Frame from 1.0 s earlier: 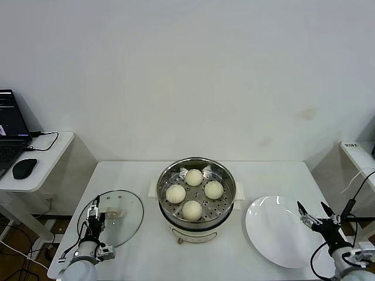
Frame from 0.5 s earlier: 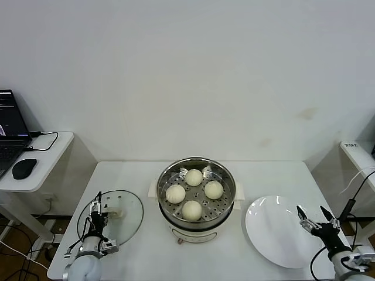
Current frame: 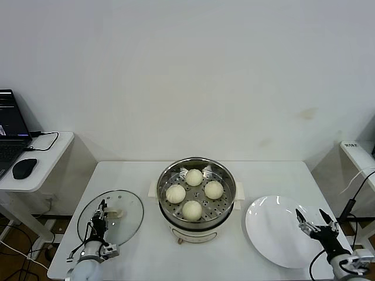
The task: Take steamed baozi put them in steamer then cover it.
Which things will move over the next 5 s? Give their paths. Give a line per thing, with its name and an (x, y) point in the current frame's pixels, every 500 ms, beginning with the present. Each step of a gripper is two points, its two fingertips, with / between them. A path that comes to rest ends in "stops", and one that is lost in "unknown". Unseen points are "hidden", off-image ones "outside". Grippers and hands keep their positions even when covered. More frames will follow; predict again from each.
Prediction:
glass lid with cream handle: (110, 218) (107, 218) (101, 213) (95, 198) (120, 188) (149, 186) (169, 186) (188, 187) (196, 188) stops
robot's left gripper: (105, 198)/(108, 204) (106, 202)/(106, 204) (100, 198)/(100, 199) (85, 179)/(86, 181) (107, 164)/(108, 165) (149, 160)/(150, 162) (178, 160)/(178, 162) (192, 162)/(192, 163) (194, 166)/(194, 168) (195, 167)/(195, 169) (197, 168)/(197, 170)
robot's right gripper: (323, 211)/(300, 209) (321, 214)/(299, 212) (317, 211)/(295, 210) (315, 212)/(293, 211) (313, 210)/(291, 209) (314, 212)/(292, 211) (313, 214)/(291, 212) stops

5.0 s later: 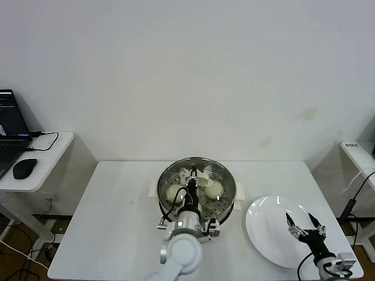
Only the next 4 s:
robot's left gripper: (197, 168)/(197, 170) (196, 162)/(197, 174) (192, 160)/(194, 177) (182, 161)/(185, 179) (141, 163)/(160, 179) (108, 200)/(133, 208) (99, 218)/(126, 223) (98, 224)/(125, 227) unknown
robot's right gripper: (311, 215)/(290, 213) (312, 216)/(291, 214) (314, 217)/(292, 216) (311, 219)/(290, 218) (299, 212)/(277, 213) (288, 214)/(266, 217) stops

